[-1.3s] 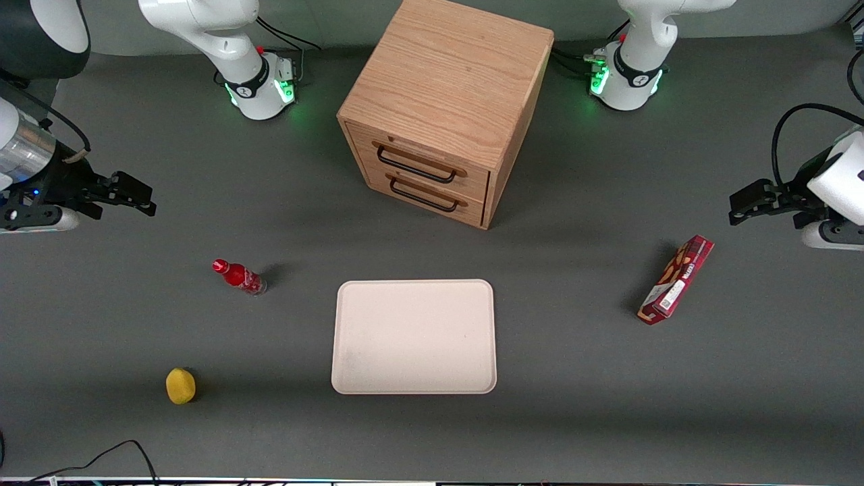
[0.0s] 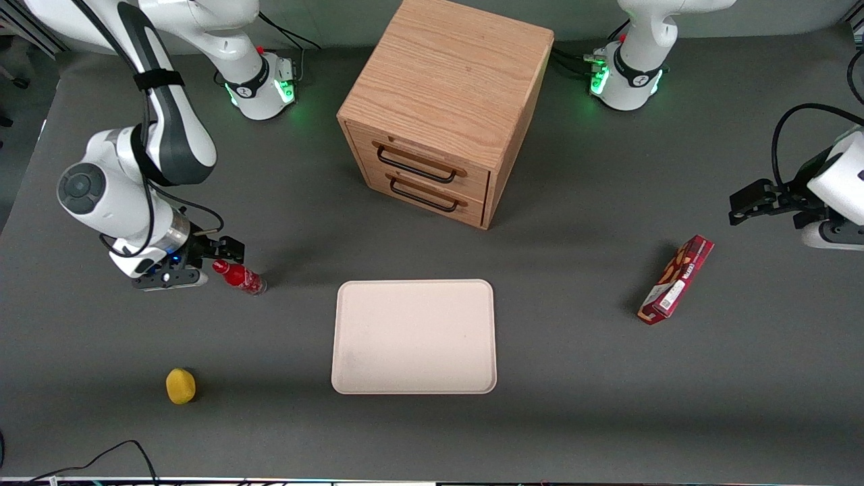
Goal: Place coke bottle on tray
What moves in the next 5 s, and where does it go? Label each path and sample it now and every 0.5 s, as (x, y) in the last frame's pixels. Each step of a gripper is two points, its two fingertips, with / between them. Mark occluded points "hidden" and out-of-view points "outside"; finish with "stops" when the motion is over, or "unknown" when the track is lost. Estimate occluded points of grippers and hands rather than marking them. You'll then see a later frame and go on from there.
red coke bottle: (240, 277) (240, 277) (240, 277) (210, 262) (173, 245) (226, 283) (326, 352) (343, 361) (348, 365) stops
left gripper: (240, 265)/(243, 248) (236, 266)/(238, 253) (232, 267)/(233, 257) (195, 250)/(196, 242) (151, 230)/(152, 223) (211, 270)/(212, 263) (326, 342)/(329, 335) (349, 352)/(351, 345) (356, 353)/(358, 344) (317, 328)/(321, 315) (270, 297)/(274, 283)

